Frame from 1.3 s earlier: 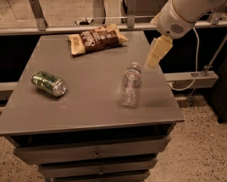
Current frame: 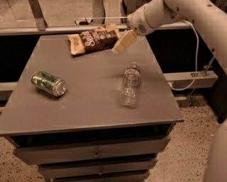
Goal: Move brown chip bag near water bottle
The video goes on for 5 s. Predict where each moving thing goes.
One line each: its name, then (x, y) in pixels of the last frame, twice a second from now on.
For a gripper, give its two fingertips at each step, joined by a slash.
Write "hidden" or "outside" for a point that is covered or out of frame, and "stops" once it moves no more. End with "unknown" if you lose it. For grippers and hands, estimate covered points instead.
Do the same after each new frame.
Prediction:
brown chip bag: (97, 40) (97, 40) (97, 40) (97, 40) (96, 38) (97, 36) (98, 37) (99, 40) (100, 44) (102, 48) (104, 52)
robot gripper: (115, 52)/(128, 18) (104, 47)/(119, 20) (102, 47)/(116, 23) (103, 47)/(114, 27) (106, 42)/(111, 31) (108, 36)/(109, 31) (107, 26)/(109, 23) (110, 26)/(111, 23) (114, 30)/(114, 27) (117, 34)/(117, 31) (119, 38)/(119, 35)

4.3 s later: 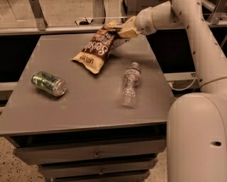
brown chip bag: (101, 47) (103, 51) (105, 54) (107, 56) (110, 58) (112, 59) (113, 59) (114, 60) stops
robot gripper: (116, 33)/(116, 30) (118, 37)/(118, 34) (121, 41)/(121, 37) (124, 45)/(124, 41) (128, 48)/(128, 44) (131, 48)/(130, 44) (133, 48)/(132, 44) (134, 50)/(133, 45) (136, 55)/(134, 44) (145, 63)/(137, 33) (151, 64)/(144, 28)

